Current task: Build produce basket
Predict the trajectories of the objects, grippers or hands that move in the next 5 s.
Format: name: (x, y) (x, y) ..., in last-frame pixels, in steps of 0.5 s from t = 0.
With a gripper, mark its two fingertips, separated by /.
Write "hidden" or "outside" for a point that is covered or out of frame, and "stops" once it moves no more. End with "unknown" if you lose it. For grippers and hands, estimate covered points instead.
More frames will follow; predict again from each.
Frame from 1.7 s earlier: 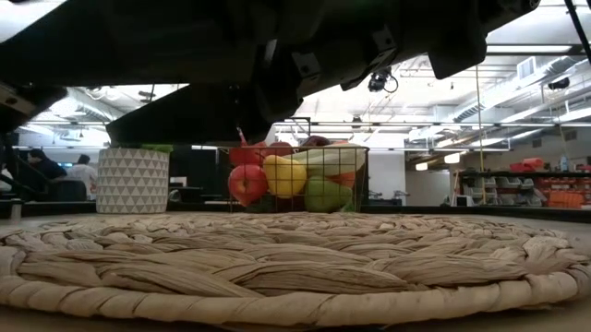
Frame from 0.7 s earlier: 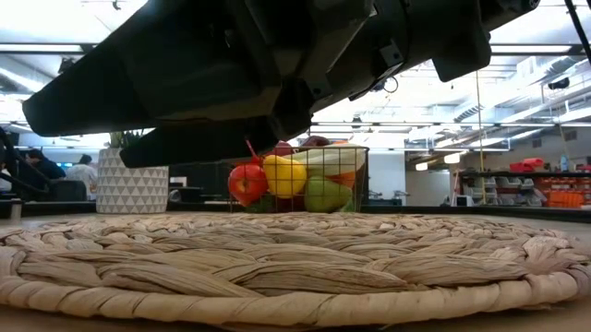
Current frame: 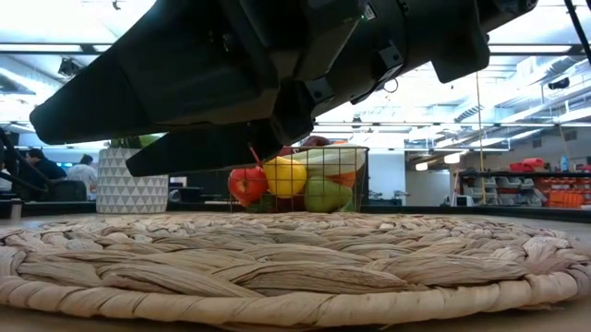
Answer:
robot's right gripper: (42, 133)/(130, 171) (45, 135)/(131, 172) (44, 134)/(131, 172) (44, 134)/(131, 172) (23, 94)/(120, 152) outside/(98, 98) outside/(98, 100) outside/(101, 108) outside/(102, 111) outside/(103, 111) outside/(105, 113)

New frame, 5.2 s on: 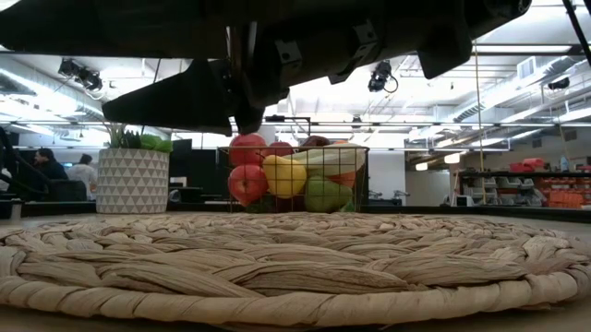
robot's right gripper: outside/(105, 115) (6, 50)/(108, 122) (99, 135)/(153, 148) (84, 96)/(130, 119) (82, 69)/(126, 96) (91, 93)/(133, 117) (72, 110)/(122, 140) (42, 126)/(116, 176) (5, 80)/(103, 151) outside/(78, 141) outside

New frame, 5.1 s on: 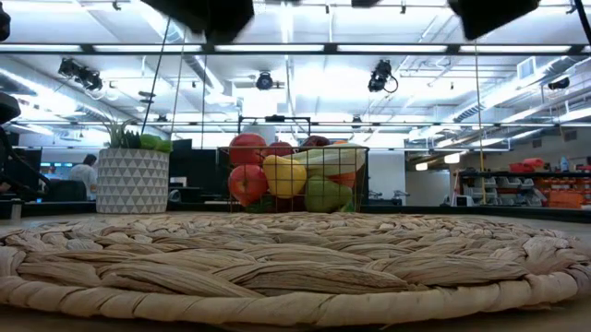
robot's left gripper: outside outside outside outside outside outside outside outside outside outside (130, 61)/(46, 35)

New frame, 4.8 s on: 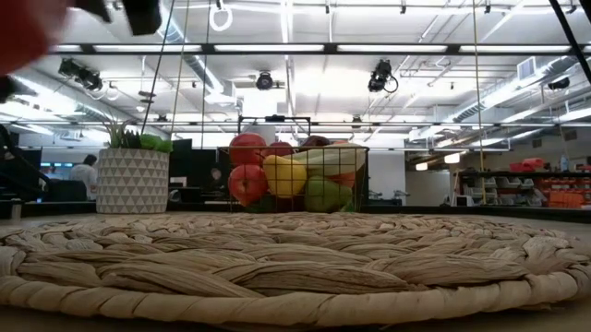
red apple: (11, 20) (135, 42) (277, 122) (340, 177) (341, 184) stops
robot's left gripper: (47, 75)/outside (164, 84)/(141, 92) (204, 61)/(205, 71) (213, 41)/(217, 49) (197, 89)/(197, 93) (230, 89)/(230, 88) (227, 115)/(227, 115) (248, 119)/(248, 119) (270, 144)/(270, 144) (287, 171)/(287, 171) (281, 177)/(281, 177)
robot's right gripper: outside (25, 18)/(93, 55) (178, 102)/(193, 105) (276, 100)/(277, 98) (387, 56)/(383, 67) (379, 142)/(380, 144) (397, 178)/(402, 176) (385, 176)/(396, 173) (382, 188)/(389, 184) (361, 158)/(368, 163) (368, 168)/(374, 168)

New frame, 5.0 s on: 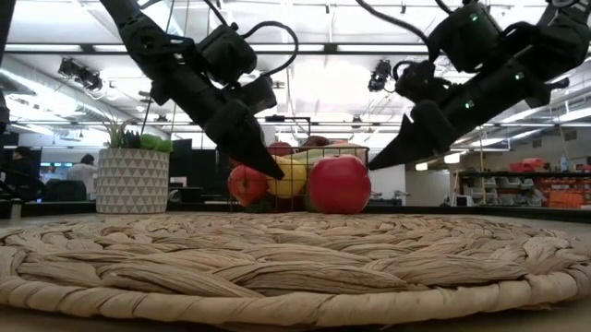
red apple: (339, 184) (310, 182) (292, 177) (293, 158) (304, 131) (314, 104) (311, 103) (298, 120) (285, 136) (280, 143) (280, 143)
robot's left gripper: (281, 177)/(281, 177) (279, 178)/(278, 178) (263, 193)/(263, 192) (269, 188)/(269, 188) (294, 152)/(295, 151) (277, 129)/(277, 129) (271, 124)/(271, 124) (267, 123)/(267, 122) (244, 141)/(244, 140) (224, 84)/(224, 83) (188, 71)/(188, 70)
robot's right gripper: (368, 168)/(374, 168) (338, 207)/(343, 204) (298, 190)/(307, 189) (297, 186)/(307, 185) (294, 126)/(309, 132) (311, 97)/(332, 102) (307, 120)/(324, 124) (298, 134)/(317, 135) (291, 130)/(309, 129) (329, 104)/(340, 108) (372, 123)/(375, 126)

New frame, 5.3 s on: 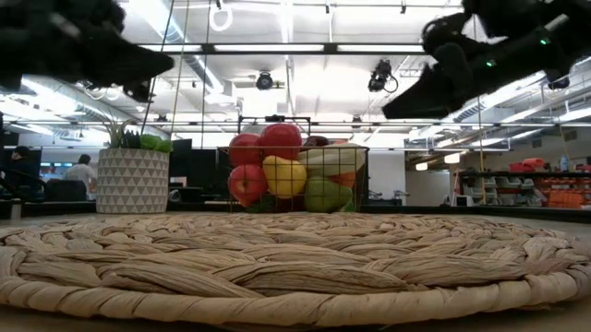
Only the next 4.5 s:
robot's left gripper: (176, 62)/(176, 61) (160, 58)/(159, 57) (161, 59)/(160, 58) (151, 65)/(151, 65) (135, 71)/(134, 71) (140, 73)/(139, 72) (140, 80)/(140, 80) (152, 97)/(152, 96) (151, 95)/(150, 94) (151, 91)/(150, 89)
robot's right gripper: (381, 113)/(383, 118) (405, 97)/(405, 104) (419, 84)/(415, 95) (429, 98)/(425, 109) (450, 102)/(443, 113) (457, 100)/(449, 110) (459, 100)/(450, 109) (455, 110)/(453, 112) stops

